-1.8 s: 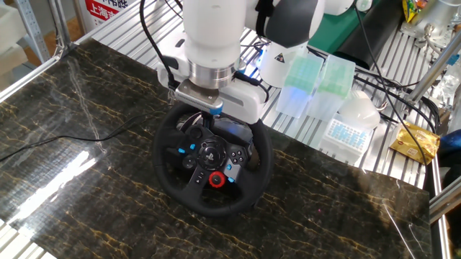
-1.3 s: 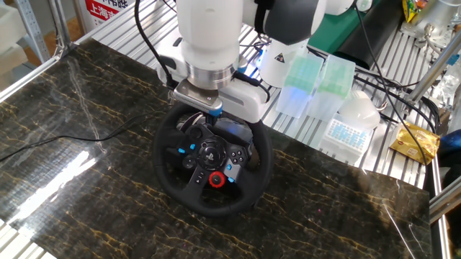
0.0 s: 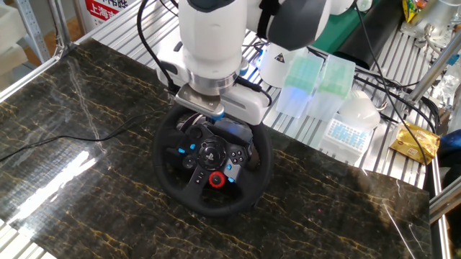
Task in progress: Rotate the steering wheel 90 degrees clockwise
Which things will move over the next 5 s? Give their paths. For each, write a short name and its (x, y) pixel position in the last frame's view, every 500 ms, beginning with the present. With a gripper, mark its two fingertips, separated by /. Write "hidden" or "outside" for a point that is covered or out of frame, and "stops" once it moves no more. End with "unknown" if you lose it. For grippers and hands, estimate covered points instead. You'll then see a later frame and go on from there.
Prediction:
gripper: (212, 120)/(212, 120) (212, 120)/(212, 120) (212, 130)/(212, 130) (210, 142)/(210, 142) (219, 152)/(219, 152) (213, 172)/(213, 172) (209, 183)/(209, 183) (206, 191)/(206, 191) (207, 197)/(207, 197) stops

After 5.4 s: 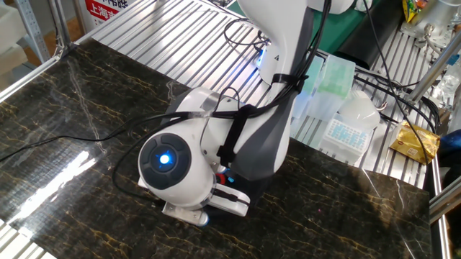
gripper: (207, 199)/(207, 199) (209, 199)/(209, 199) (210, 198)/(210, 198) (208, 196)/(208, 196) (201, 192)/(201, 193) (196, 186)/(196, 186) (195, 184)/(195, 184) (202, 187)/(202, 187) (206, 192)/(206, 192) (202, 193)/(202, 193) (197, 192)/(197, 192)

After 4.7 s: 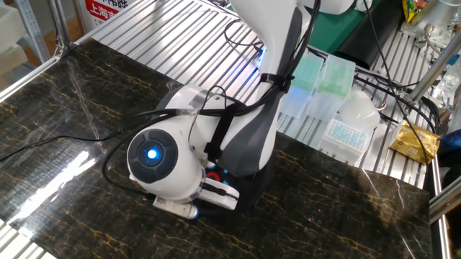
gripper: (200, 193)/(200, 193) (196, 191)/(196, 191) (192, 184)/(192, 184) (193, 181)/(193, 181) (193, 178)/(193, 178) (190, 174)/(190, 174) (185, 176)/(185, 176) (184, 179)/(184, 179) (182, 178)/(182, 178) (177, 174)/(177, 174) (172, 168)/(172, 168)

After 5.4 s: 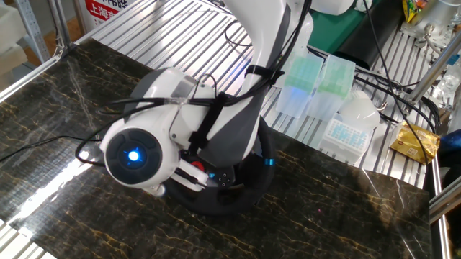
gripper: (167, 158)/(167, 158) (181, 164)/(181, 164) (195, 174)/(195, 174) (199, 182)/(199, 182) (208, 190)/(208, 190) (218, 196)/(218, 196) (223, 198)/(223, 198) (224, 199)/(224, 199) (226, 198)/(226, 198) (223, 198)/(223, 198) (221, 198)/(221, 198)

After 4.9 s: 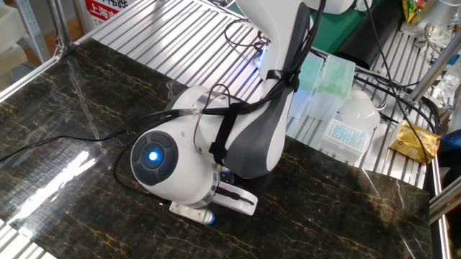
gripper: (222, 198)/(222, 198) (221, 198)/(221, 198) (219, 198)/(219, 198) (216, 198)/(216, 198) (214, 198)/(214, 198) (211, 198)/(211, 198) (216, 199)/(216, 199) (217, 198)/(217, 198) (214, 198)/(214, 198) (209, 198)/(209, 198) (214, 197)/(214, 197)

